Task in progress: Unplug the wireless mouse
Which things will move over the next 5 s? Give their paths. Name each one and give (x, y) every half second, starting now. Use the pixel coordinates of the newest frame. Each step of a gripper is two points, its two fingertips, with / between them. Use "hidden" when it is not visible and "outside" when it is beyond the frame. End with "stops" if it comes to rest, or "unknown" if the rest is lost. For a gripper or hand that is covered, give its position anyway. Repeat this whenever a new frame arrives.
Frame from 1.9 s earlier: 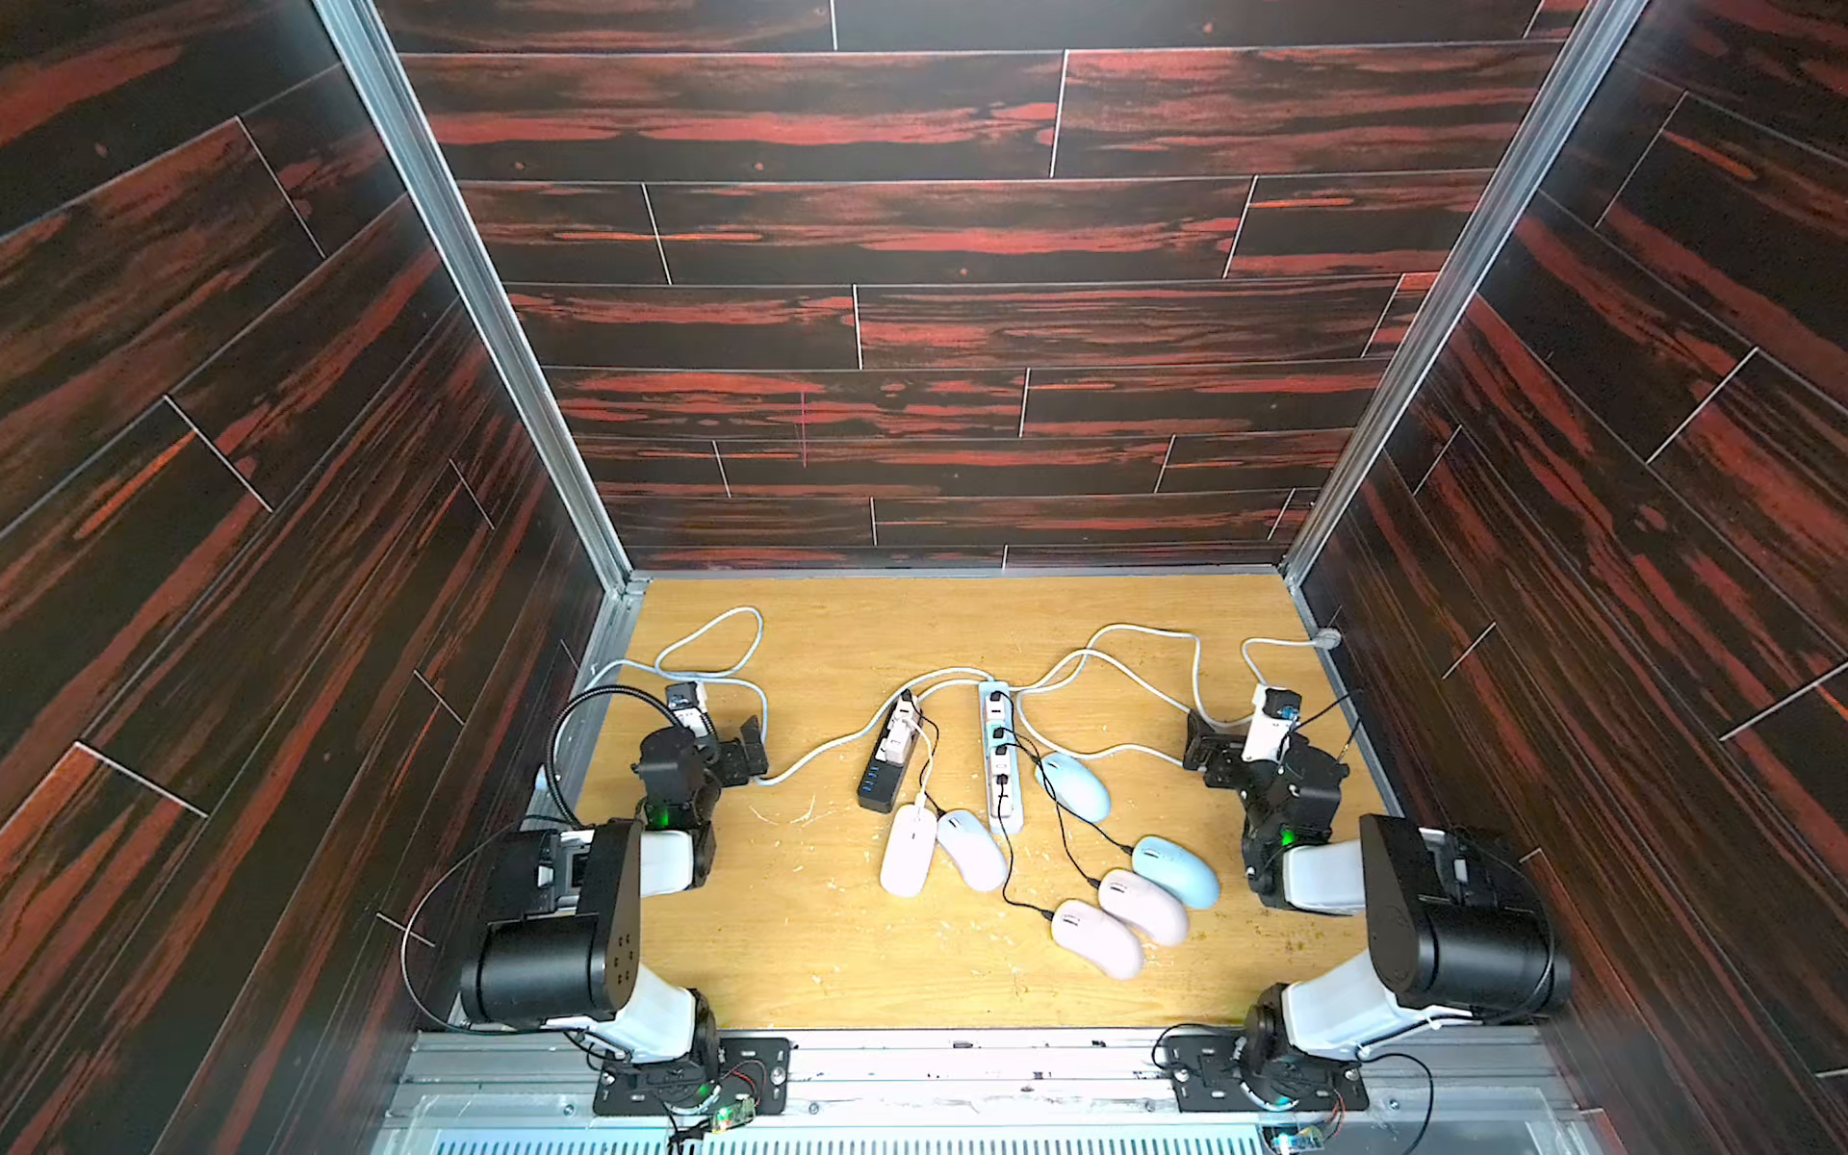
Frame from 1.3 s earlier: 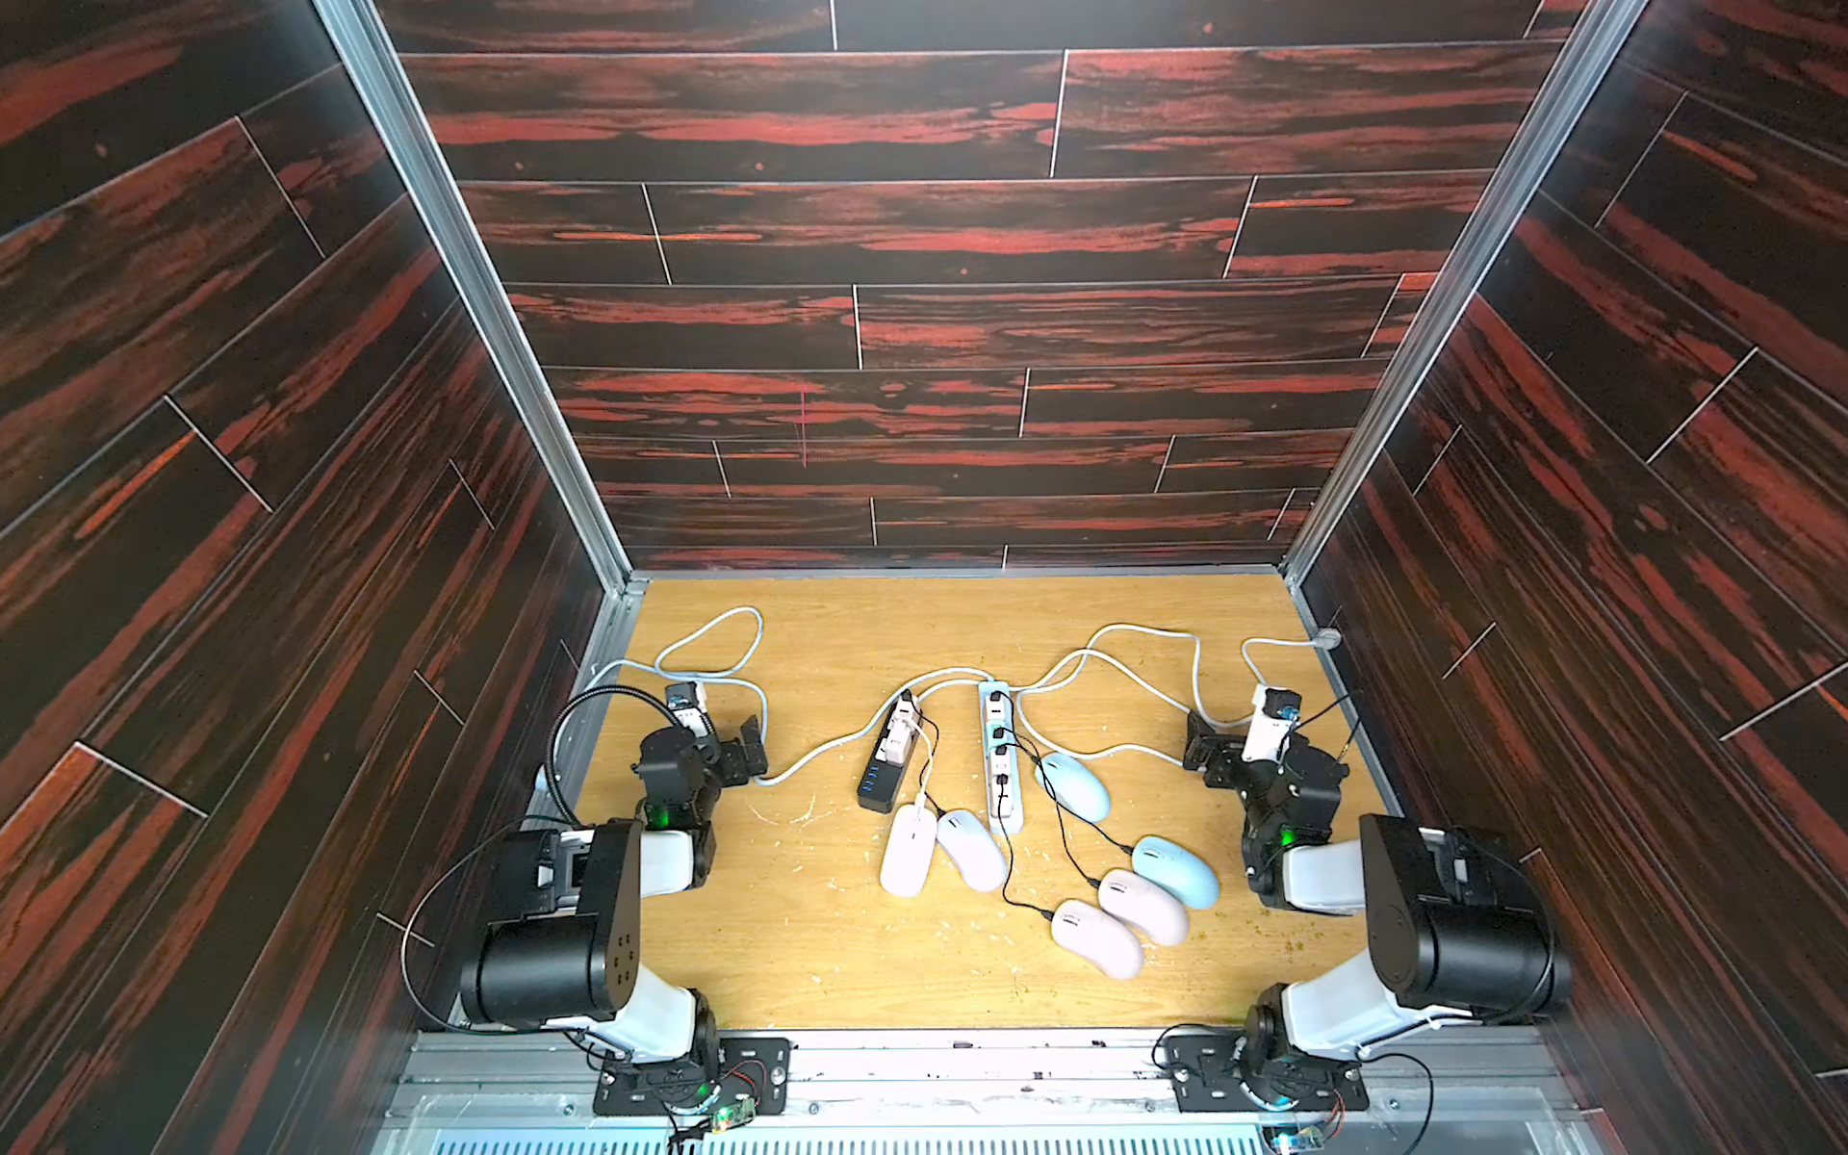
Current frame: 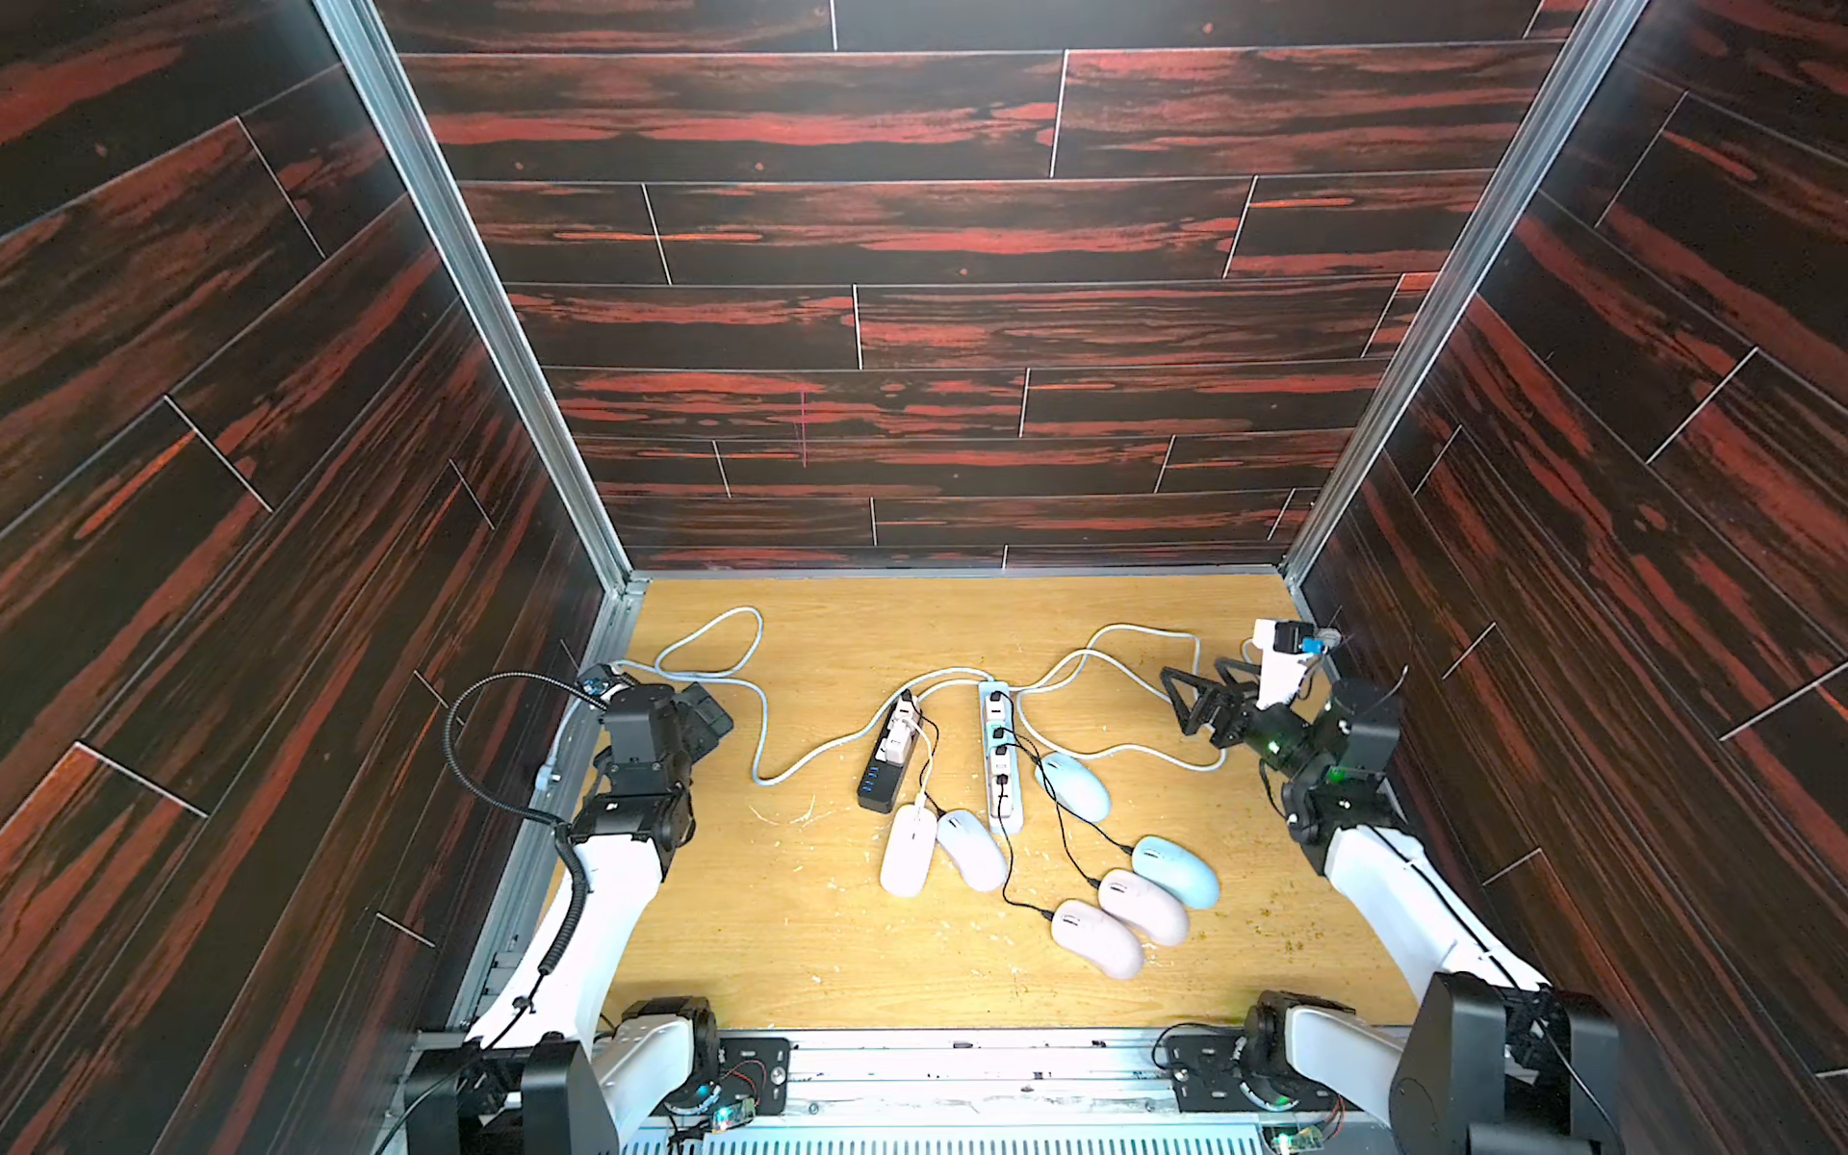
robot's left gripper: (640, 739)/(701, 694) (724, 760)/(792, 730) (778, 790)/(850, 778) (796, 816)/(867, 809) (826, 828)/(882, 829) (866, 835)/(921, 849) (883, 833)/(936, 852) (886, 844)/(929, 863) (887, 840)/(927, 856) (871, 823)/(914, 837) (851, 834)/(892, 855)
robot's right gripper: (1165, 671)/(1216, 662) (1189, 666)/(1242, 668) (1240, 673)/(1301, 705) (1091, 734)/(1153, 746) (1018, 779)/(1081, 779) (1026, 767)/(1094, 764) (1047, 759)/(1115, 764) (1047, 764)/(1112, 770) (1048, 759)/(1113, 766) (1026, 721)/(1091, 722) (926, 766)/(973, 754)

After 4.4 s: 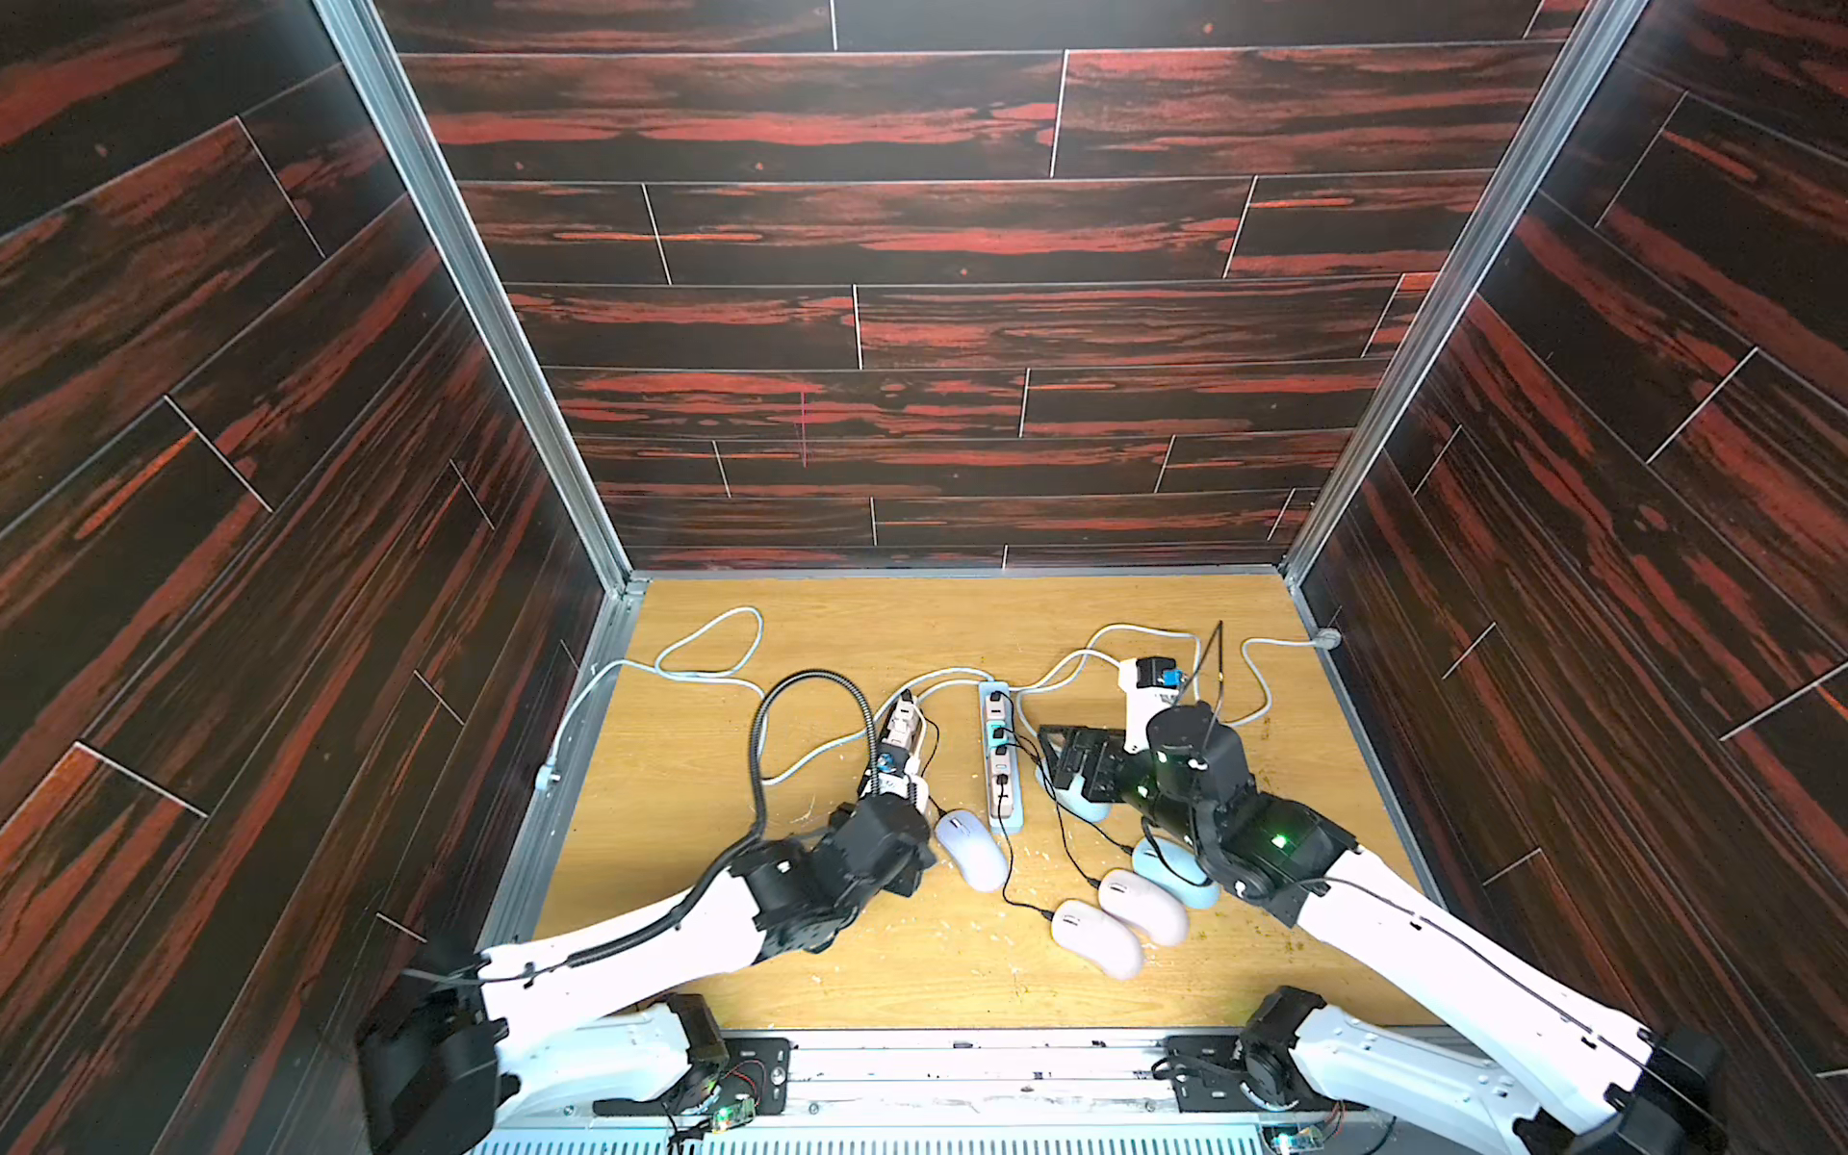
white wireless mouse: (904, 817) (894, 827) (885, 836) stops
robot's left gripper: (880, 818)/(923, 831) (853, 833)/(894, 853) (853, 835)/(894, 856) (854, 844)/(894, 866) (855, 846)/(895, 868) (859, 848)/(898, 870) (861, 848)/(900, 869) (863, 842)/(903, 864) (868, 842)/(907, 863) stops
robot's right gripper: (1041, 731)/(1106, 735) (944, 742)/(994, 731) (907, 783)/(938, 784) (887, 794)/(908, 795) (881, 792)/(898, 794) (883, 799)/(897, 801) (886, 799)/(890, 800) (890, 788)/(894, 788) (895, 785)/(898, 786) (901, 778)/(904, 779) (906, 775)/(909, 776)

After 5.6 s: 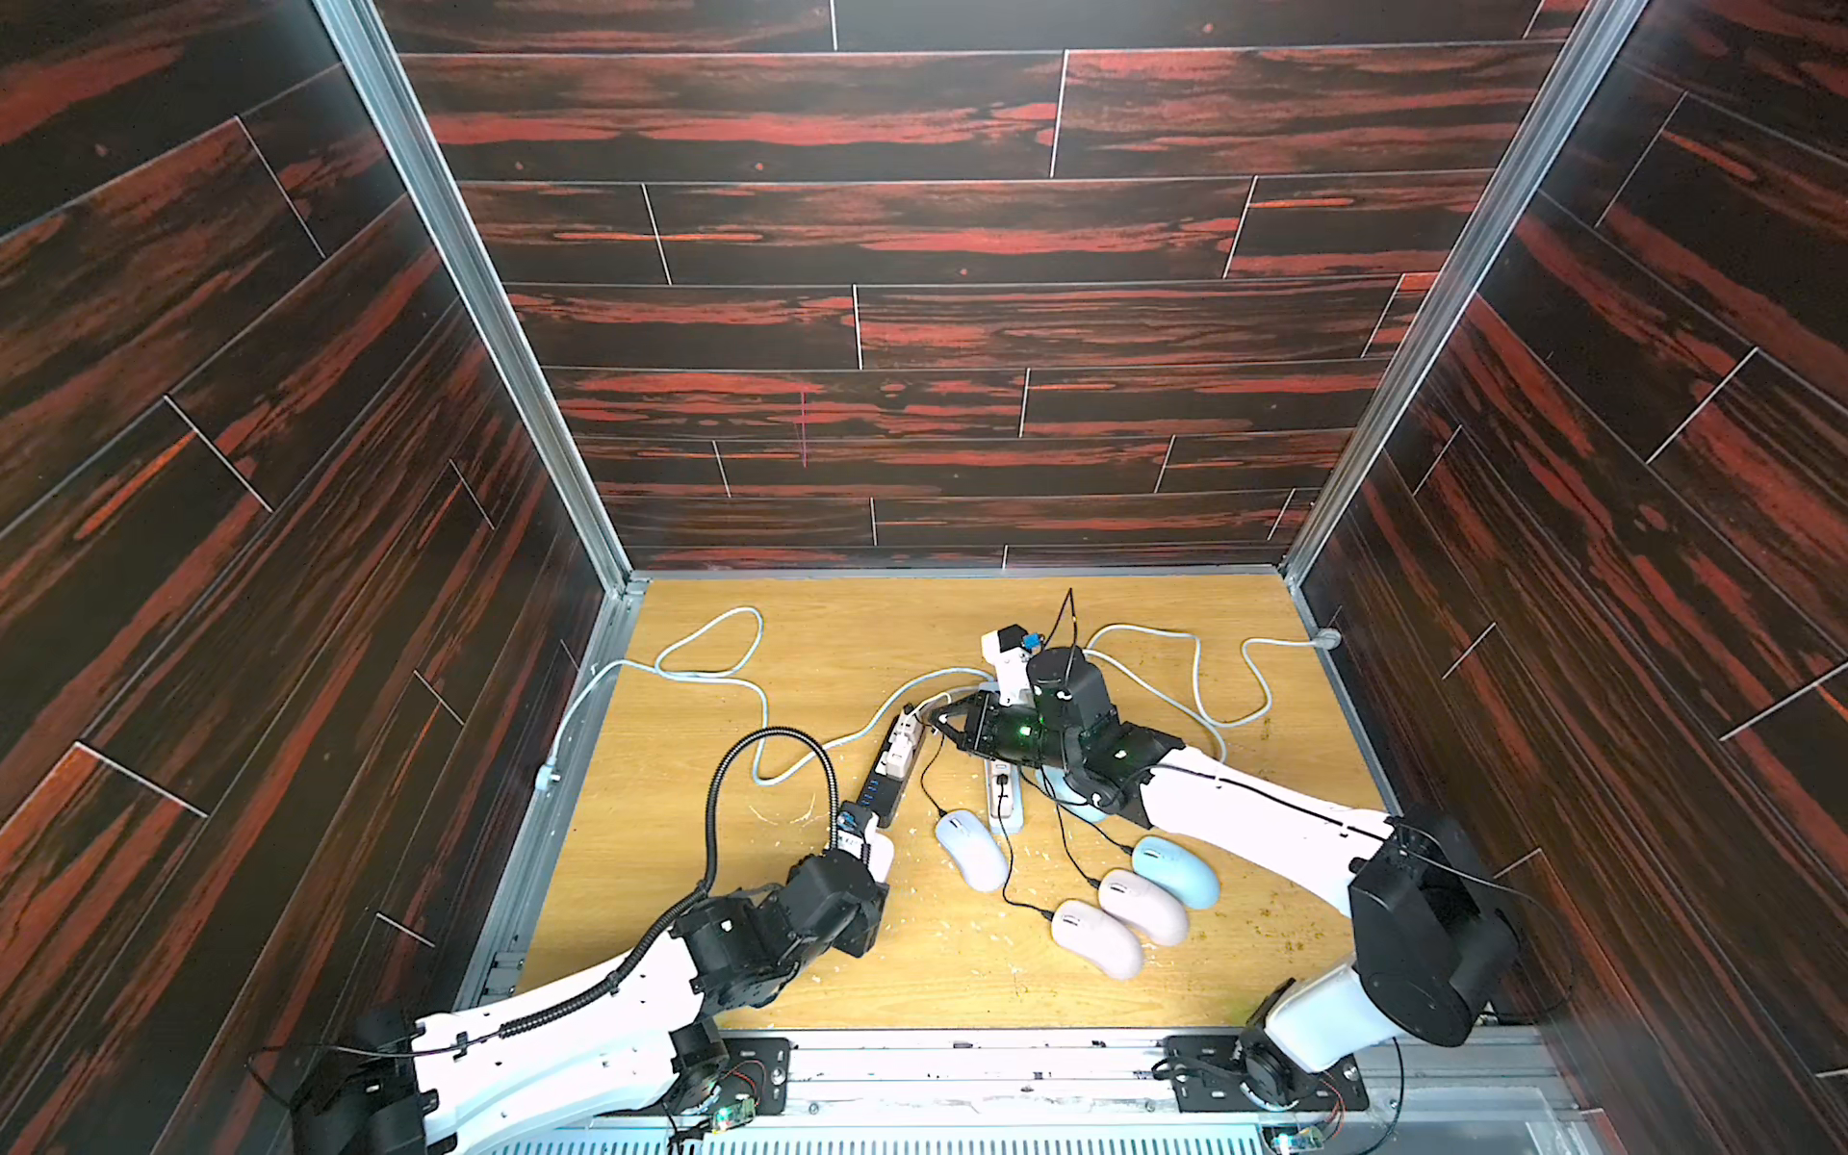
white wireless mouse: (869, 863) hidden (771, 915) (754, 912) stops
robot's left gripper: (844, 874)/(885, 891) (784, 887)/(829, 884) (743, 906)/(788, 892) (720, 916)/(765, 897) (700, 916)/(774, 883) (741, 845)/(816, 823) (806, 792)/(868, 784) (855, 758)/(899, 762) (886, 749)/(916, 756) (894, 758)/(913, 764) (904, 746)/(922, 750)
robot's right gripper: (931, 715)/(934, 716) (912, 750)/(914, 750) (917, 789)/(920, 789) (914, 791)/(917, 791) (915, 791)/(918, 791) (920, 826)/(940, 823) (962, 786)/(995, 778) (966, 744)/(1011, 732) (978, 763)/(1029, 747) (987, 769)/(1037, 755) (983, 779)/(1027, 772)

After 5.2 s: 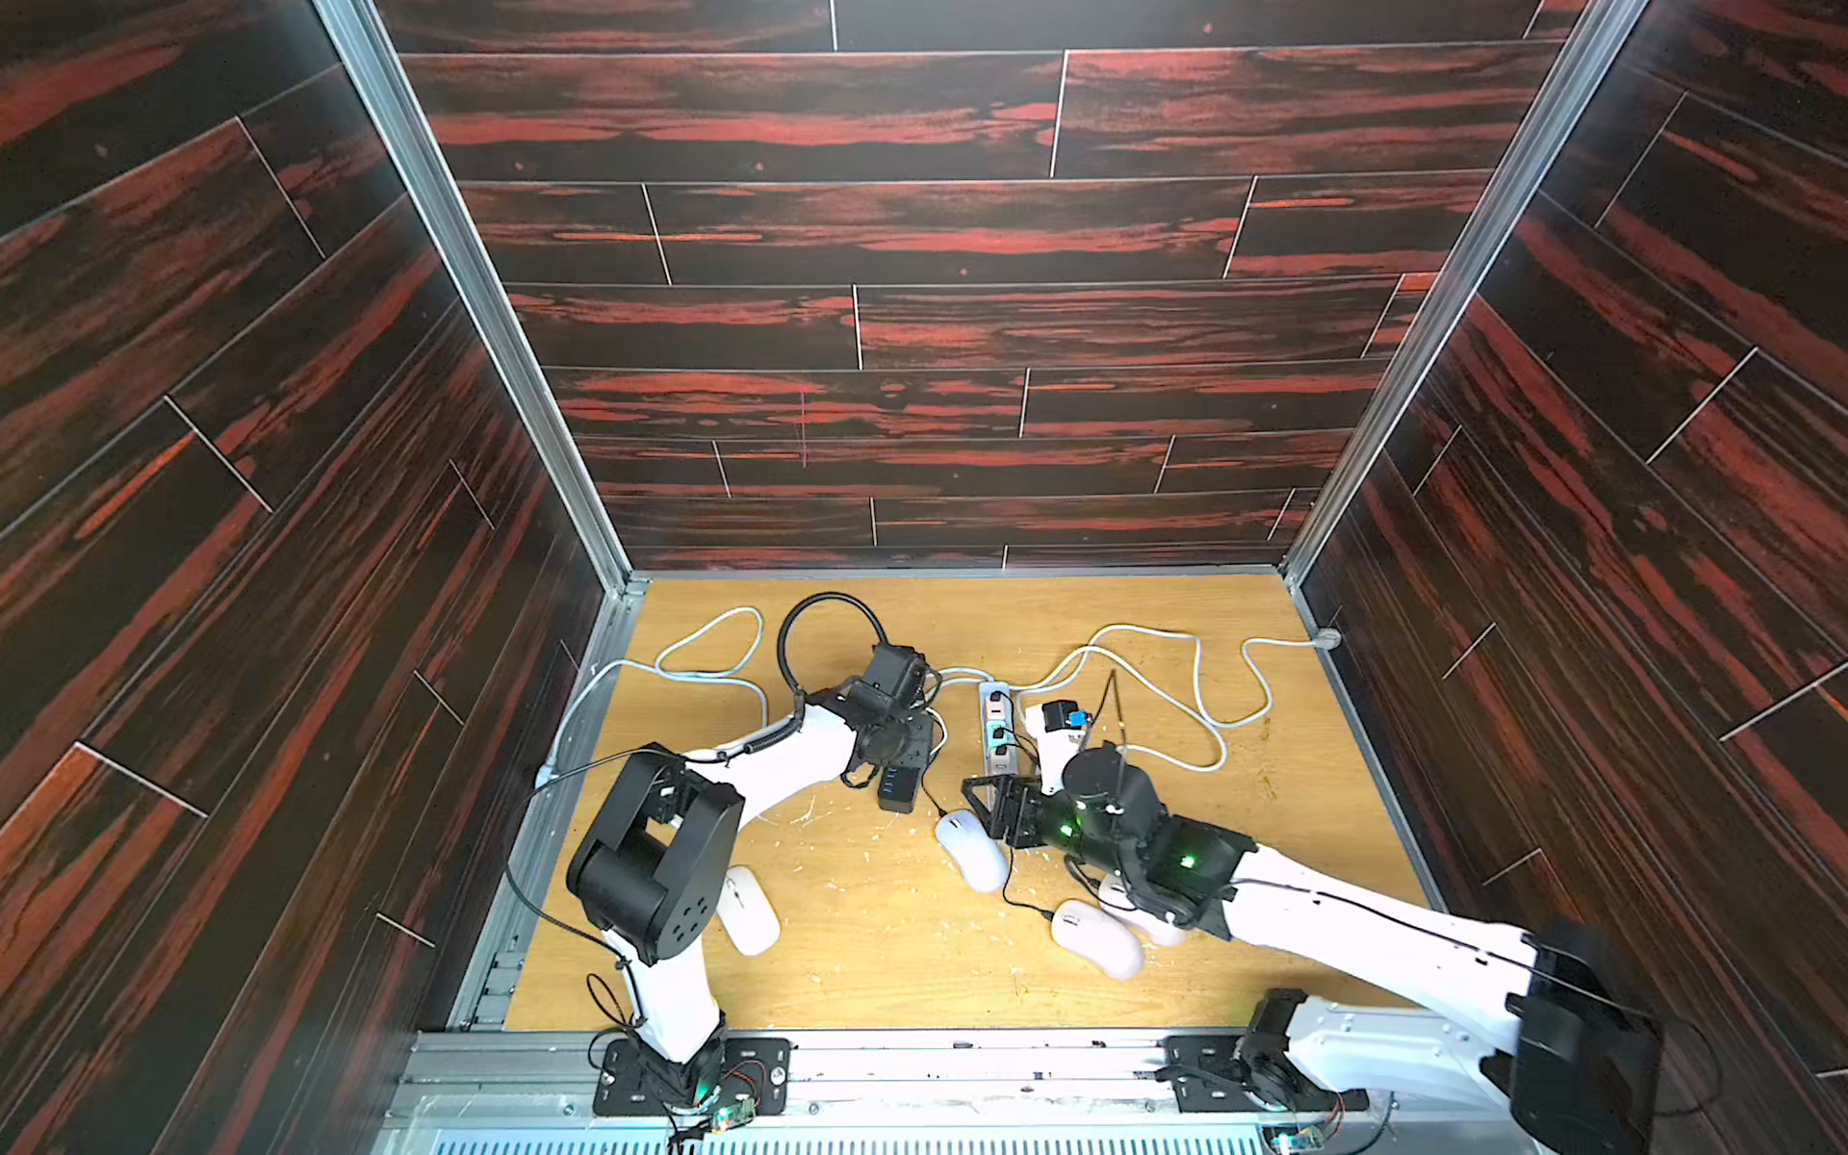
pale pink USB charger: hidden (904, 725) (899, 723) (894, 721) (889, 719) (889, 719) (879, 720) (851, 736) (801, 773) (811, 803) (878, 771)
short white USB cable: (935, 736) (921, 725) (911, 722) (900, 719) (892, 716) (890, 716) (879, 716) (849, 725) (803, 766) (808, 785) (860, 759)
robot's left gripper: (903, 741)/(921, 743) (893, 741)/(910, 740) (889, 740)/(905, 739) (884, 739)/(899, 737) (880, 738)/(894, 734) (881, 739)/(895, 735) (875, 736)/(889, 733) (847, 741)/(862, 738) (786, 783)/(804, 777) (802, 807)/(820, 801) (869, 772)/(883, 771)
robot's right gripper: (964, 786)/(1001, 784) (916, 785)/(942, 790) (890, 779)/(916, 788) (884, 778)/(913, 791) (884, 772)/(914, 788) (884, 765)/(910, 781) (886, 764)/(902, 776) (888, 761)/(904, 773) (883, 749)/(918, 768) (881, 764)/(927, 754) (901, 802)/(948, 747)

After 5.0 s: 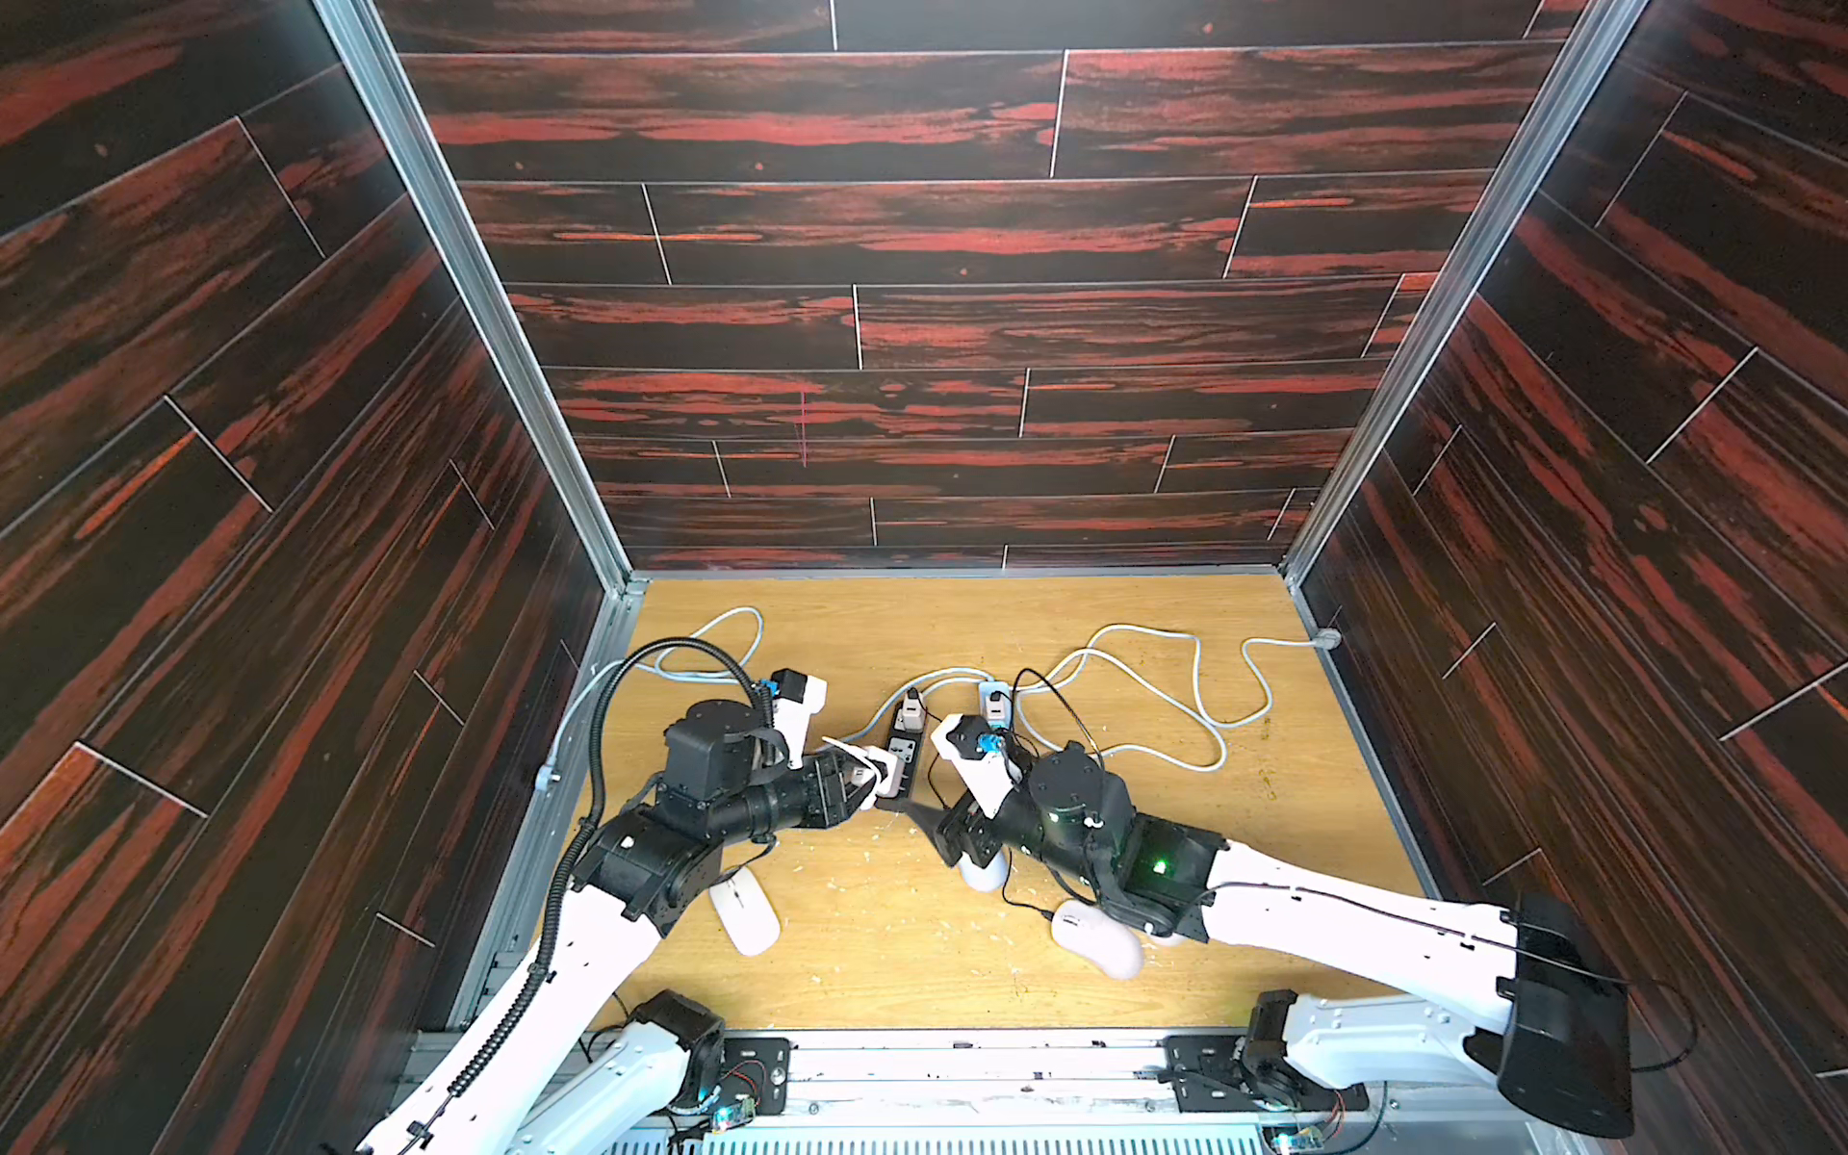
pale pink USB charger: (878, 771) (888, 774) (893, 777) (895, 777) (895, 780) (895, 783) (892, 788) (889, 794) (890, 804) stops
robot's right gripper: (901, 802)/(948, 747) (895, 823)/(938, 748) (889, 803)/(927, 736) (885, 801)/(906, 759) (886, 801)/(905, 765) (883, 810)/(901, 773) (883, 810)/(901, 774) (876, 817)/(894, 780) (873, 828)/(890, 790) (889, 832)/(904, 793) (892, 830)/(907, 792)

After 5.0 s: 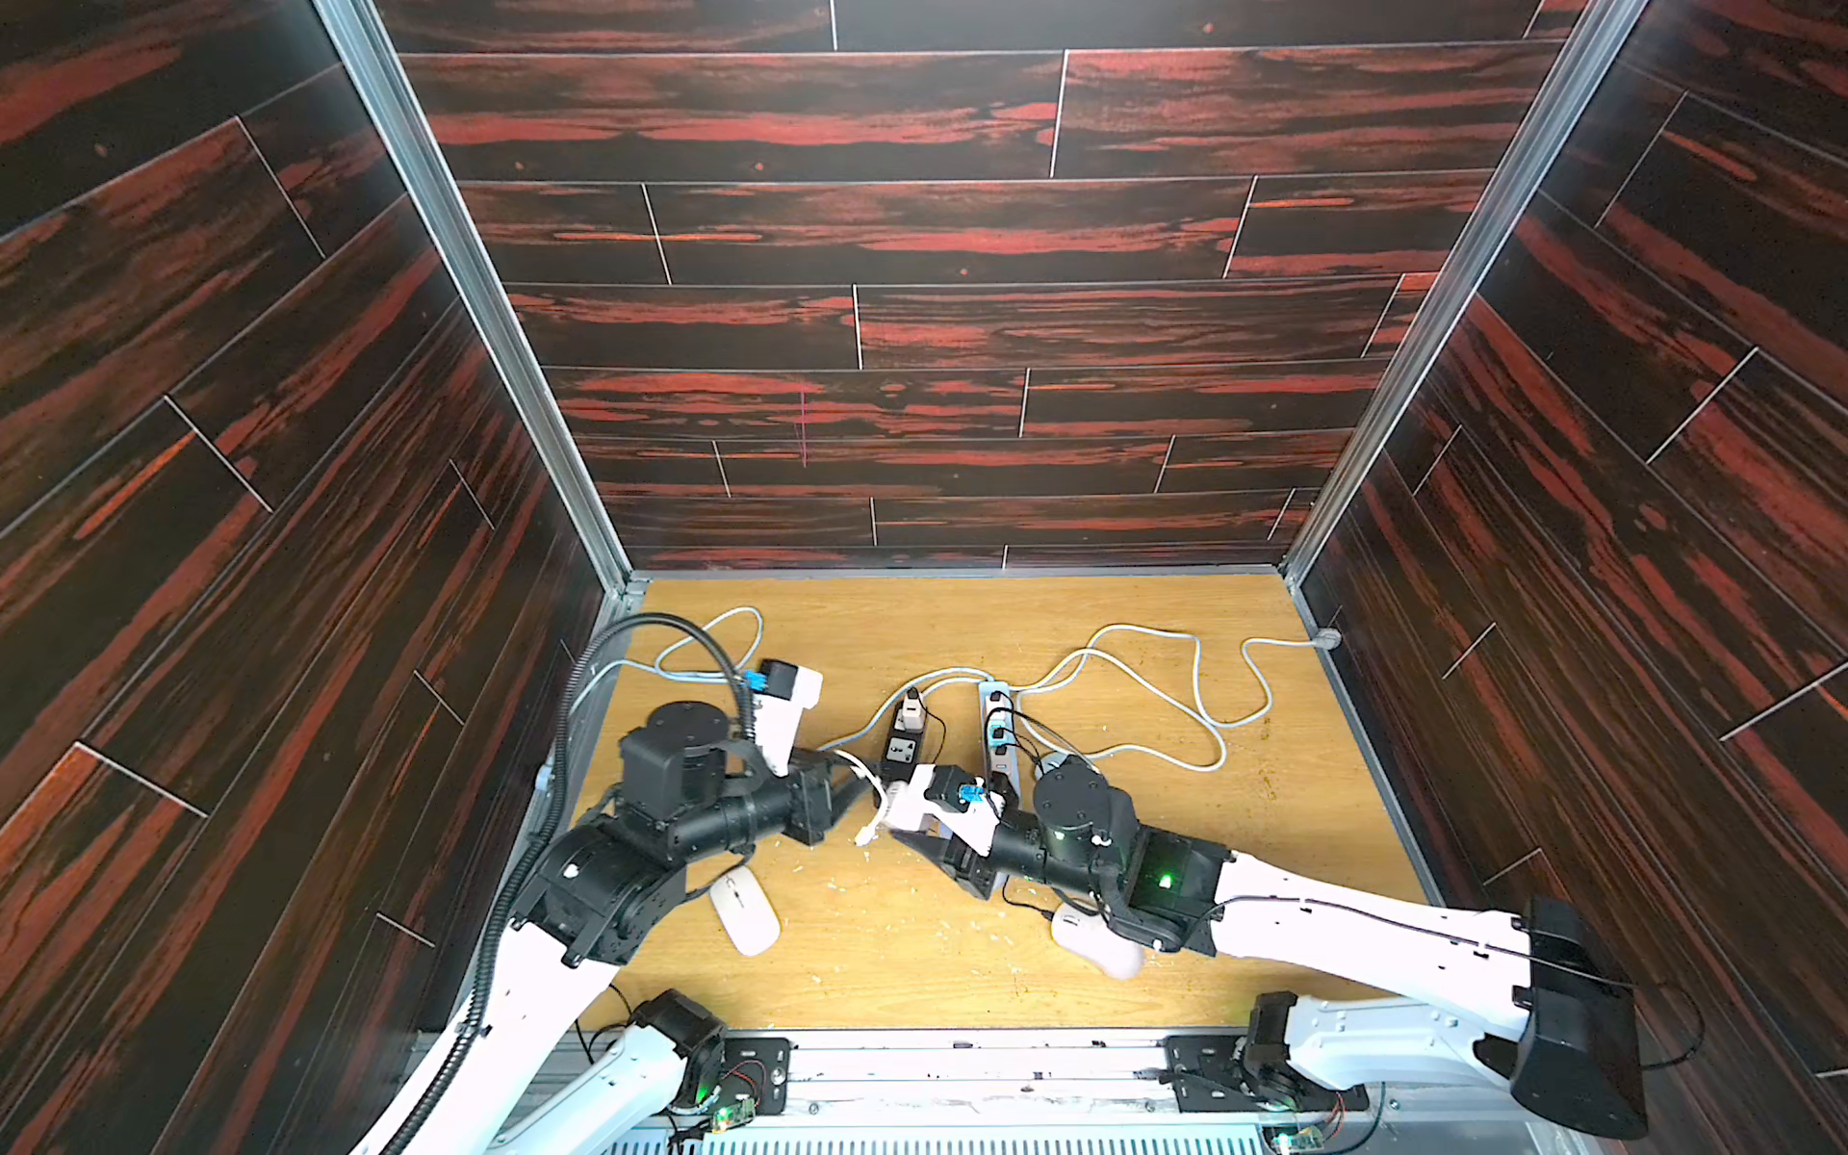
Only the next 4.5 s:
pale pink USB charger: (904, 808) (956, 826) (852, 818) (757, 793) (720, 800) (716, 821) (713, 834) (713, 834) hidden hidden
short white USB cable: (863, 785) (811, 748) (710, 721) (665, 730) (659, 736) (653, 741) (662, 745) (721, 773) (792, 845) (800, 875)
robot's left gripper: (869, 766)/(877, 768) (804, 718)/(814, 718) (668, 725)/(680, 719) (625, 737)/(637, 729) (617, 742)/(630, 735) (614, 744)/(627, 736) (611, 750)/(623, 743) (705, 760)/(717, 755) (755, 842)/(766, 841) (760, 873)/(770, 873)
robot's right gripper: (892, 830)/(907, 792) (947, 848)/(965, 817) (842, 838)/(863, 817) (743, 800)/(767, 784) (711, 817)/(734, 803) (701, 836)/(739, 816) (717, 836)/(755, 814) (843, 775)/(885, 752) (954, 767)/(1000, 750) (979, 775)/(1026, 759)

